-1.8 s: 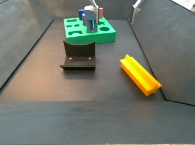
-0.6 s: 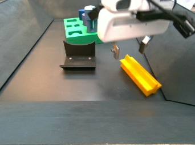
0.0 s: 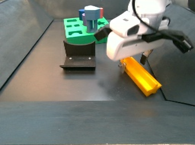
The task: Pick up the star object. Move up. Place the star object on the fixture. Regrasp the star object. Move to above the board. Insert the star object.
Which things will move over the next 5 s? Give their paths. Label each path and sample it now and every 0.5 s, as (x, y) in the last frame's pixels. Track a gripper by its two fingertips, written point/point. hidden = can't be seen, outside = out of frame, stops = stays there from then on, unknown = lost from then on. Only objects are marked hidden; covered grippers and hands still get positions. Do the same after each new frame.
yellow star-shaped peg: (140, 75) (141, 74) (143, 70) (144, 65) (146, 61) (151, 47) (156, 31) (148, 15) (125, 4) (110, 0) (97, 6)
gripper: (123, 71)/(140, 64) (126, 71)/(134, 68) (125, 71)/(133, 68) (125, 67)/(133, 65) (127, 58)/(135, 56) (129, 47)/(138, 45) (133, 32)/(142, 29) (125, 16)/(136, 16) (113, 8)/(125, 8) (102, 3)/(113, 3) (92, 8)/(104, 9)

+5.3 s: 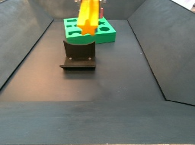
yellow star-shaped peg: (89, 14) (80, 17) (80, 18) (80, 29) (80, 39) (79, 43) stops
gripper: (85, 11)/(96, 11) (76, 10)/(87, 10) (75, 8)/(86, 8) (75, 10)/(86, 10) (76, 28)/(86, 28) (70, 33)/(91, 33) (67, 15)/(90, 16) outside outside stops

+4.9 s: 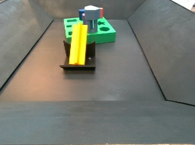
yellow star-shaped peg: (78, 44) (78, 44) (78, 44) (78, 44) (78, 44) (78, 44) (78, 44) (77, 42) (70, 26) (63, 10) (73, 1)
gripper: outside outside outside outside outside (66, 15)/(90, 14) (68, 32)/(90, 30) (73, 34)/(83, 33) (66, 16)/(77, 16) outside outside

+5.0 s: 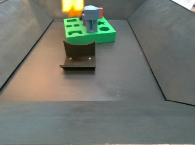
yellow star-shaped peg: (73, 1) hidden hidden hidden hidden (103, 0) (99, 0) (100, 1) (100, 2) (100, 6) (100, 8)

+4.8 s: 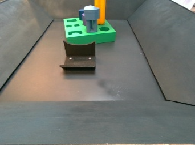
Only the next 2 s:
yellow star-shaped peg: (100, 8) (101, 8) (98, 8) (104, 13) (103, 17)
gripper: outside outside outside (102, 7)/(109, 8) (101, 15)/(107, 16)

